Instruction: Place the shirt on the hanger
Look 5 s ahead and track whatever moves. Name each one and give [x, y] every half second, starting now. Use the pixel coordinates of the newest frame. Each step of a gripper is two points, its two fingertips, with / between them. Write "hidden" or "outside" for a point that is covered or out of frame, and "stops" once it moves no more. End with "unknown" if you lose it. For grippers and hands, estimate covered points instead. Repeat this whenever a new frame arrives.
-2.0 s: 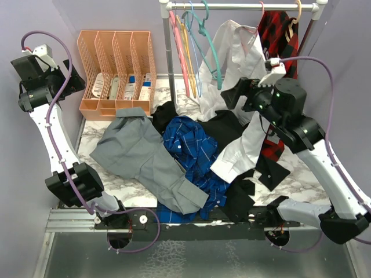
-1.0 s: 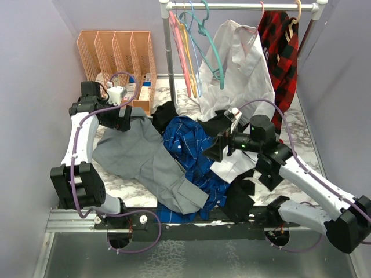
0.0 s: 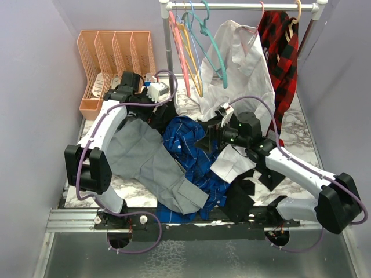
blue plaid shirt: [191, 166] [191, 166] [189, 165] [189, 163] [189, 166] [189, 166] [189, 166] [189, 166] [189, 166] [188, 161] [181, 154]
grey shirt: [147, 159] [147, 159] [139, 170] [123, 169] [116, 162] stops
robot's left gripper: [153, 114]/[165, 125] [166, 133]/[172, 142] [133, 154]/[143, 160] [111, 151]/[122, 158] [142, 134]/[150, 147] [159, 130]/[162, 145] [160, 129]/[158, 148] [181, 142]/[175, 158] [180, 149]/[180, 149] [178, 113]/[178, 113] [151, 86]/[152, 87]
robot's right gripper: [194, 144]/[206, 136] [199, 139]/[200, 139] [203, 129]/[203, 128] [203, 123]/[206, 122] [193, 151]/[204, 139] [196, 155]/[212, 143] [219, 138]/[238, 129] [234, 138]/[252, 132] [243, 141]/[260, 136] [215, 150]/[233, 144] [179, 150]/[195, 140]

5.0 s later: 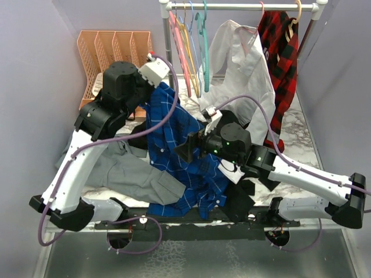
blue plaid shirt: [181, 153] [174, 149] [175, 151] [176, 152] [176, 152] [174, 151] [165, 149] [168, 157] [174, 164] stops
robot's left gripper: [146, 82]/[147, 82] [129, 73]/[129, 73] [136, 80]/[136, 80] [137, 84]/[138, 84] [137, 84]/[137, 84] [125, 87]/[125, 87] [92, 65]/[93, 65] [139, 108]/[140, 108] [156, 112]/[156, 112] [150, 115]/[151, 115] [148, 114]/[148, 114]
robot's right gripper: [173, 149]/[189, 138] [149, 157]/[165, 137] [158, 160]/[174, 143] [158, 165]/[174, 150] [172, 145]/[174, 144] [179, 127]/[180, 127] [162, 129]/[162, 128] [207, 151]/[208, 150] [186, 148]/[207, 142] [166, 152]/[180, 139] [173, 157]/[183, 145]

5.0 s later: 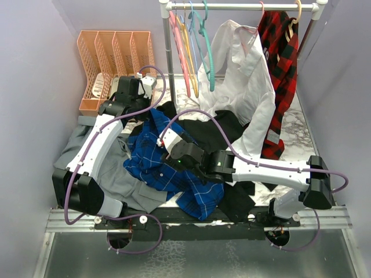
robot's left gripper: [148, 114]/[148, 114] [148, 114]/[148, 114] [156, 119]/[157, 119] [163, 122]/[163, 122] [164, 121]/[164, 121] [164, 118]/[164, 118] [160, 116]/[160, 116] [156, 115]/[157, 115] stops
robot's right gripper: [173, 157]/[183, 145] [193, 144]/[193, 144] [214, 135]/[215, 134] [201, 131]/[207, 130] [211, 102]/[224, 96] [204, 128]/[216, 121] [224, 79]/[241, 71] [198, 63]/[215, 56] [198, 57]/[216, 52] [200, 59]/[213, 56] [208, 56]/[209, 56]

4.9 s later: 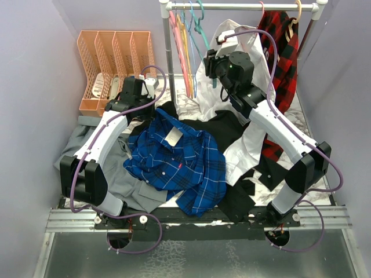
teal plastic hanger: [204, 43] [212, 39] [230, 59] [231, 122] [219, 150] [215, 133] [208, 134] [197, 139] [187, 135] [179, 131] [175, 130]
robot's left gripper: [155, 116]/[155, 116] [155, 116]/[155, 116] [157, 118]/[157, 118] [159, 119]/[159, 119] [157, 116]/[157, 116] [157, 119]/[158, 119] [159, 116]/[160, 116] [162, 119]/[162, 119] [166, 123]/[166, 123] [169, 126]/[169, 126] [166, 133]/[168, 134]
robot's right gripper: [205, 58]/[211, 57] [213, 56]/[214, 56] [234, 75]/[235, 75] [255, 144]/[256, 143] [238, 167]/[239, 166] [230, 146]/[231, 146] [224, 148]/[225, 148] [215, 150]/[216, 150] [204, 144]/[205, 144] [191, 143]/[191, 142] [184, 140]/[185, 139]

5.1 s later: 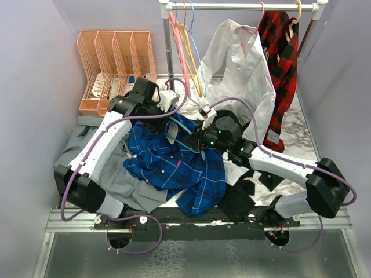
teal plastic hanger: [175, 130] [175, 131] [175, 131] [173, 131] [169, 134] [166, 137] [168, 140] [170, 128] [171, 124] stops
robot's left gripper: [160, 128]/[164, 132] [136, 105]/[141, 110] [147, 117]/[148, 128] [153, 114]/[153, 125] [155, 115]/[155, 126] [153, 127]/[153, 128] [155, 129]/[154, 130] [156, 120]/[156, 121] stops
robot's right gripper: [184, 139]/[184, 139] [185, 142]/[186, 142] [186, 142]/[187, 142] [183, 143]/[183, 143] [180, 146]/[181, 146] [179, 146]/[181, 145] [203, 159]/[206, 143] [208, 177]/[207, 176] [193, 160]/[193, 164] [190, 142]/[193, 143] [186, 148]/[190, 149]

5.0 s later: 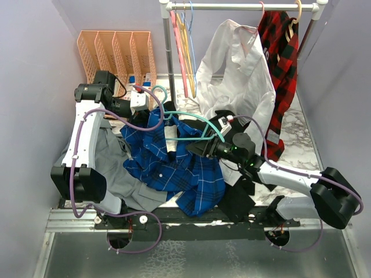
blue plaid shirt: [174, 160] [174, 161] [174, 161] [174, 162] [174, 160] [171, 158] [170, 154] [171, 149] [174, 155] [174, 162] [173, 161]
teal plastic hanger: [172, 123] [172, 125] [172, 126] [172, 127] [168, 127] [161, 130] [160, 119] [160, 110] [161, 122] [160, 130] [160, 126]
robot's left gripper: [156, 118]/[156, 120] [157, 121]/[157, 122] [158, 122]/[157, 123] [158, 122]/[158, 123] [151, 117]/[151, 118] [141, 113]/[141, 114] [141, 101]/[141, 102] [141, 100]/[141, 101] [151, 122]/[151, 123] [147, 134]/[147, 135] [147, 130]/[147, 131]
robot's right gripper: [186, 148]/[190, 148] [181, 153]/[184, 153] [178, 154]/[181, 153] [181, 155]/[182, 155] [198, 143]/[198, 143] [208, 145]/[208, 145] [207, 142]/[208, 141] [199, 136]/[200, 135] [182, 130]/[183, 130] [189, 138]/[198, 125] [217, 165]/[227, 147]

